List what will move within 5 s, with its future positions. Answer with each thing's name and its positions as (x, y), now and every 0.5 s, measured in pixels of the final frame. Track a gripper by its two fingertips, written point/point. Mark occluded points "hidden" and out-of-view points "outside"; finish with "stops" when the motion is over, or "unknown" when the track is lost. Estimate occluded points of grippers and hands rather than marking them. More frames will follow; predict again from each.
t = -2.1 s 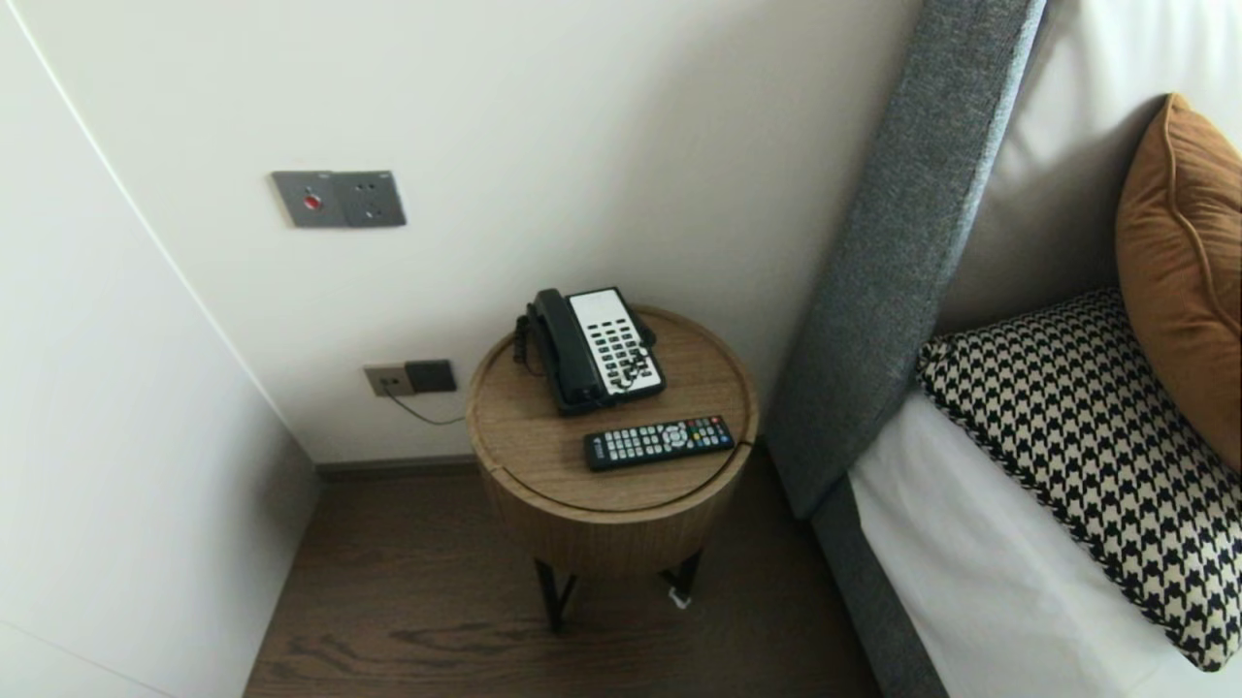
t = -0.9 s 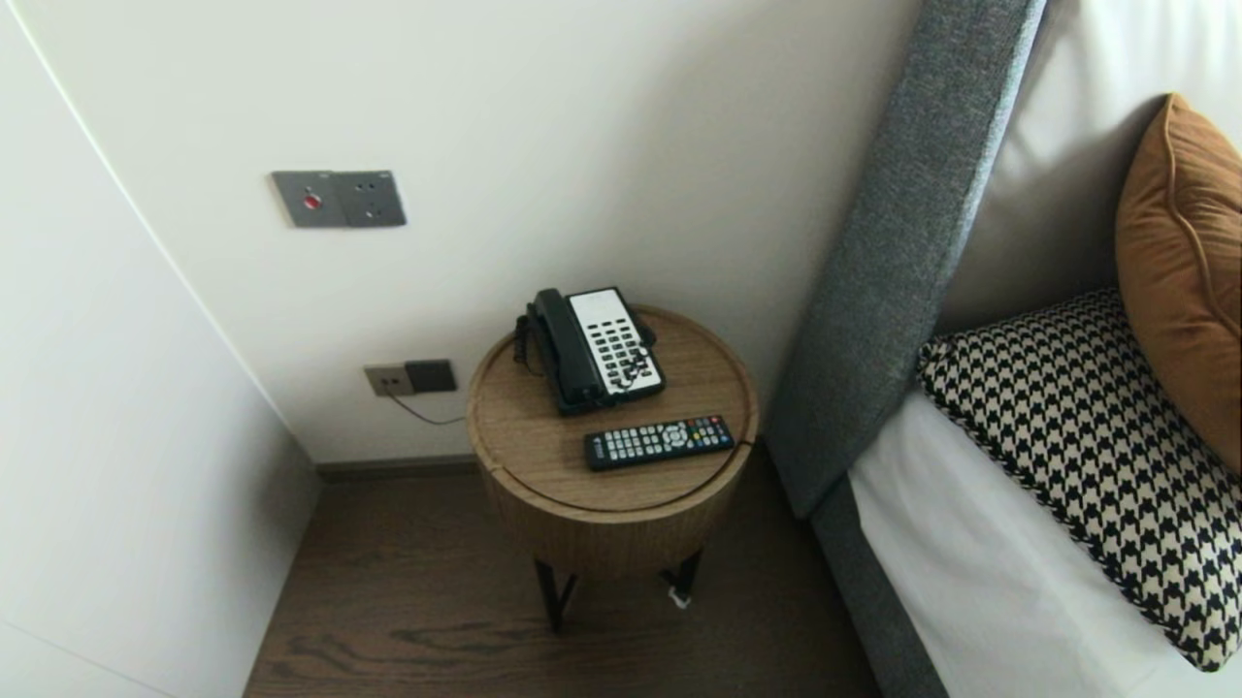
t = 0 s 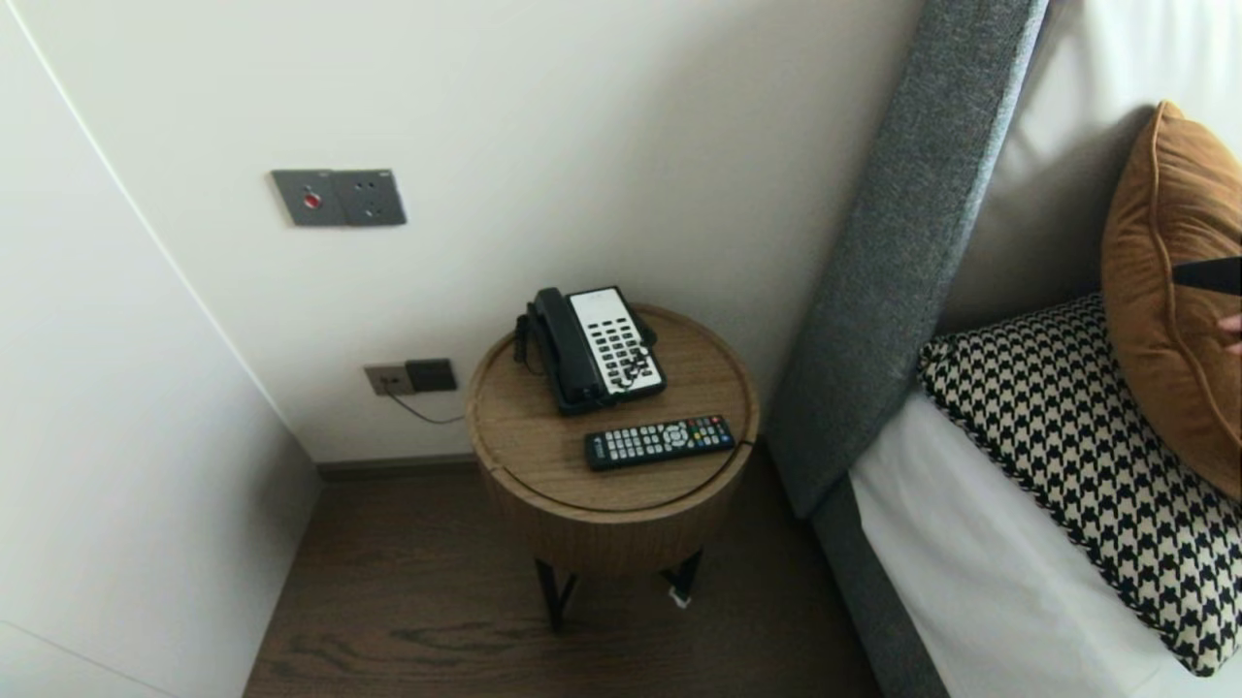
brown cushion: (1184, 299) (1202, 309) (1215, 309) stops
robot's right gripper: (1185, 268)/(1190, 268) (941, 307)/(945, 307) (817, 371)/(819, 370) (754, 428)/(757, 428) (730, 476)/(733, 475) (711, 478)/(713, 477) (705, 484)/(708, 483) (697, 477)/(699, 477) (691, 479)/(694, 478) (699, 494)/(701, 493) (705, 512)/(708, 511)

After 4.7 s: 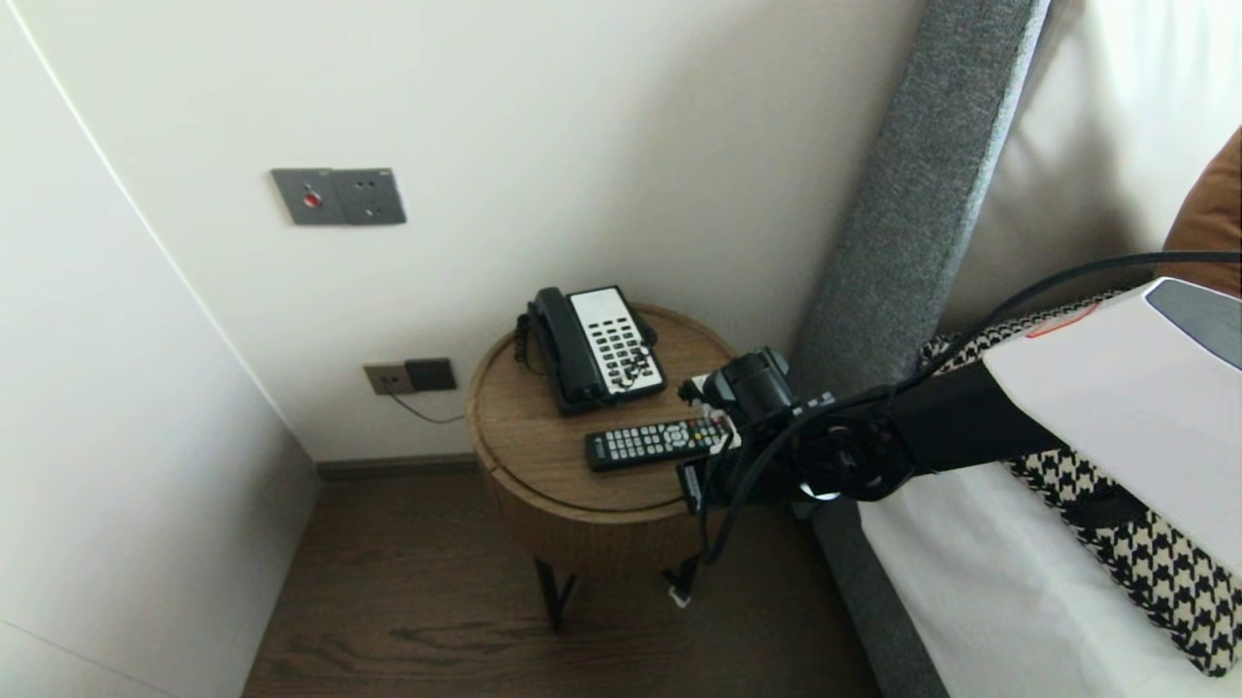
curved wooden drawer: (617, 481) (621, 505) (625, 529) (629, 552) (633, 574) (637, 589) (639, 606) (642, 618) stops
robot's right gripper: (703, 504)/(705, 503) (705, 522)/(708, 521) (710, 544)/(712, 543) (714, 574)/(716, 573) (720, 604)/(723, 603) (728, 626)/(731, 624) (732, 657)/(735, 655) (742, 675)/(744, 673) (724, 620)/(726, 618) (734, 482)/(737, 481) (753, 416)/(755, 415)

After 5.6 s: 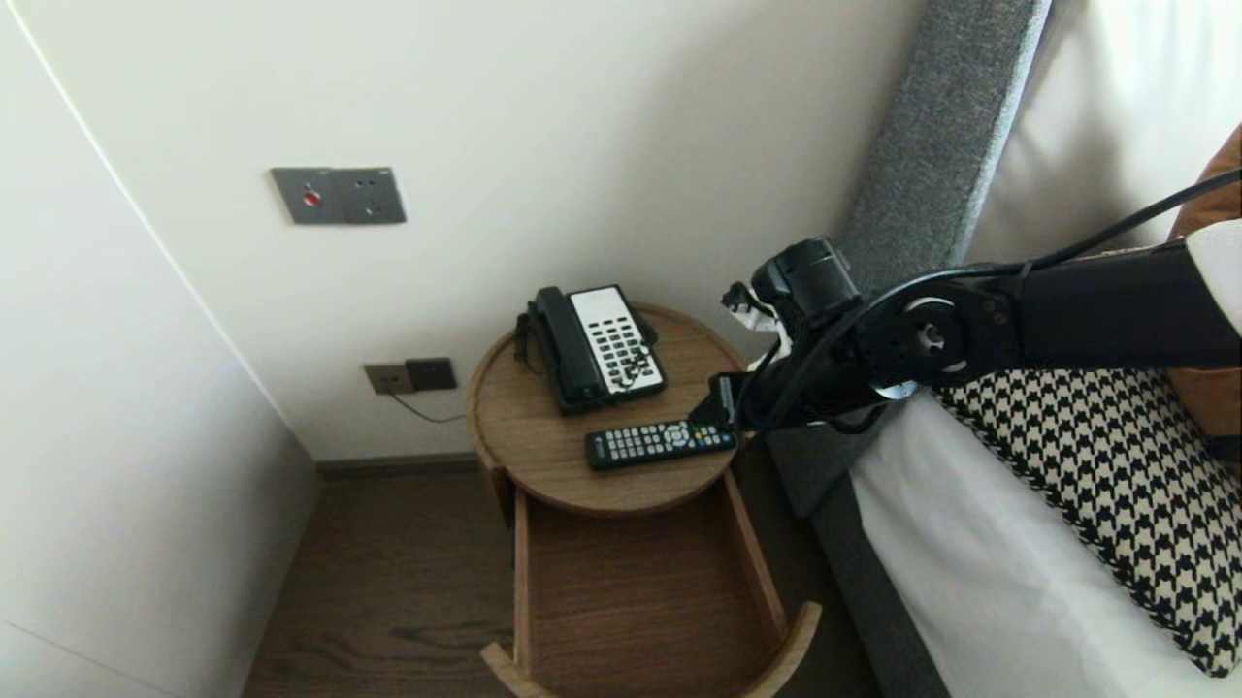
robot's right gripper: (694, 422)/(746, 418) (683, 446)/(745, 421) (694, 455)/(743, 408) (690, 459)/(724, 397) (700, 465)/(720, 395) (700, 468)/(709, 395) (695, 467)/(703, 392) (676, 468)/(684, 394) (669, 472)/(678, 400) stops

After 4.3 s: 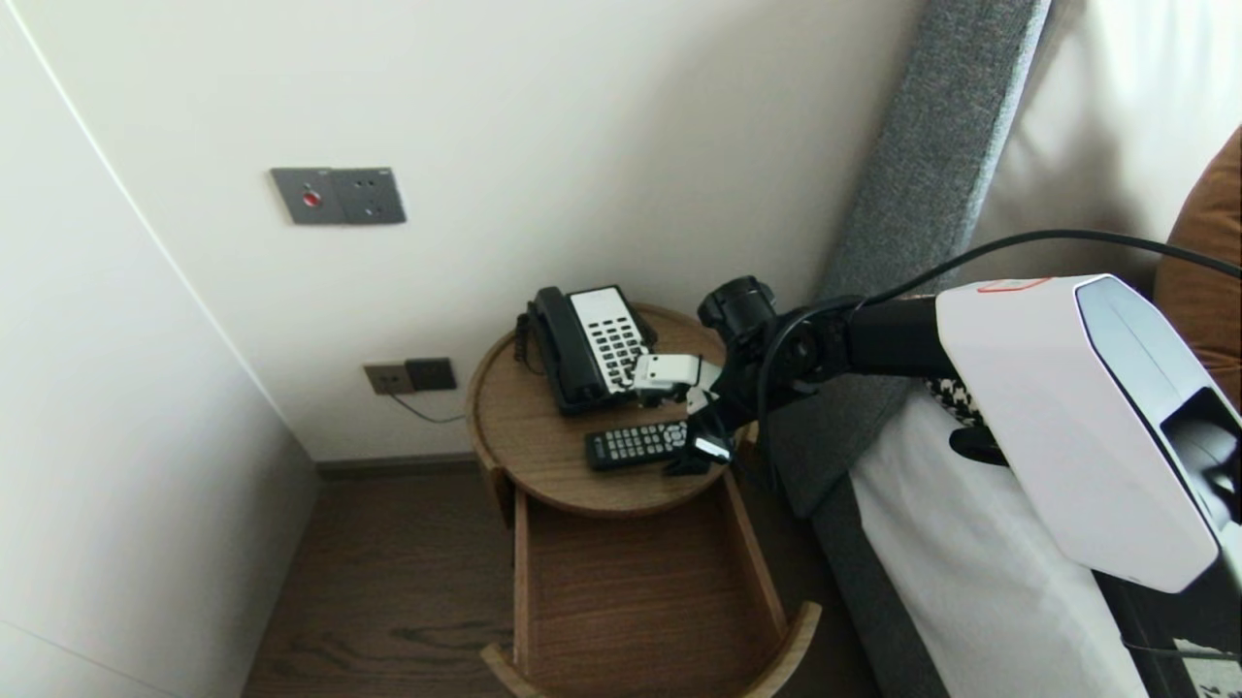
black remote control: (658, 442) (658, 442) (658, 442) (658, 442) (659, 440) (658, 438) (656, 437) (663, 439) (675, 444) (682, 445) (685, 445)
robot's right gripper: (667, 472)/(677, 400) (668, 471)/(681, 401) (663, 473)/(677, 403) (657, 477)/(672, 406) (662, 460)/(670, 422) (662, 456)/(670, 422) (658, 452)/(666, 418) (662, 452)/(671, 416) (677, 461)/(685, 425) (695, 465)/(702, 430) (694, 461)/(701, 426)

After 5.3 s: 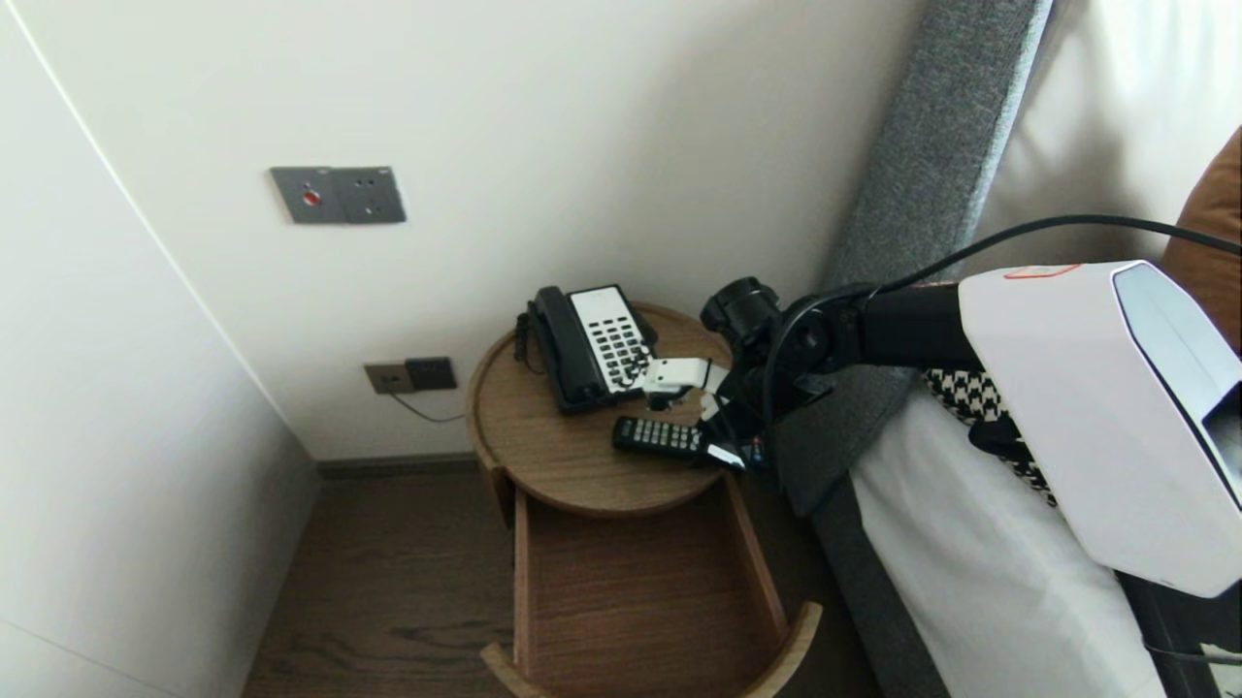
black remote control: (687, 444) (688, 444) (685, 445) (683, 450) (683, 450) (683, 450) (684, 449) (689, 447) (697, 445) (704, 441) (715, 446)
robot's right gripper: (693, 462)/(700, 427) (690, 464)/(701, 431) (686, 467)/(699, 434) (680, 480)/(699, 431) (670, 482)/(695, 424) (668, 480)/(696, 419) (677, 466)/(691, 435) (681, 468)/(696, 436) (688, 463)/(703, 431) (692, 456)/(706, 423) (704, 452)/(719, 417)

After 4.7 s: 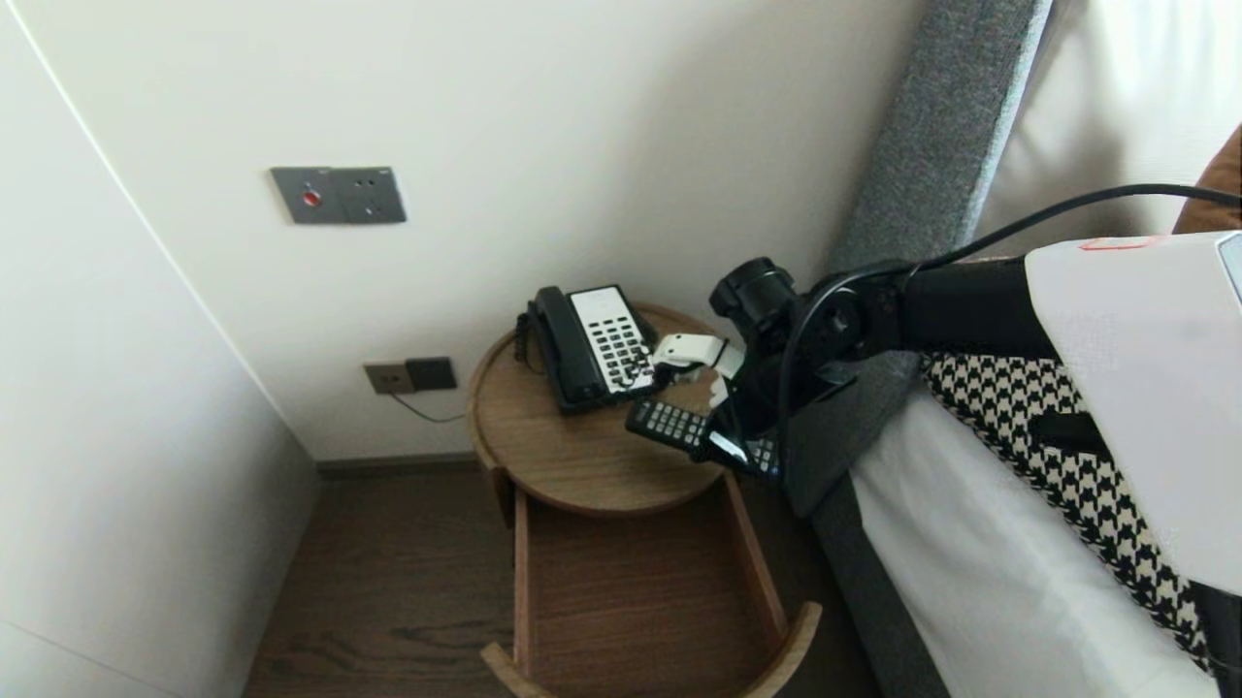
black remote control: (706, 440) (720, 449) (730, 465) (717, 521) (703, 568) (684, 589) (665, 588) (654, 591) (645, 595) (637, 599) (634, 600)
robot's right gripper: (696, 456)/(711, 422) (708, 451)/(724, 415) (719, 485)/(733, 445) (710, 549)/(720, 501) (695, 593)/(702, 537) (676, 613)/(681, 555) (660, 610)/(662, 554) (648, 616)/(651, 562) (643, 623)/(647, 571) (633, 621)/(638, 572) (627, 623)/(632, 575)

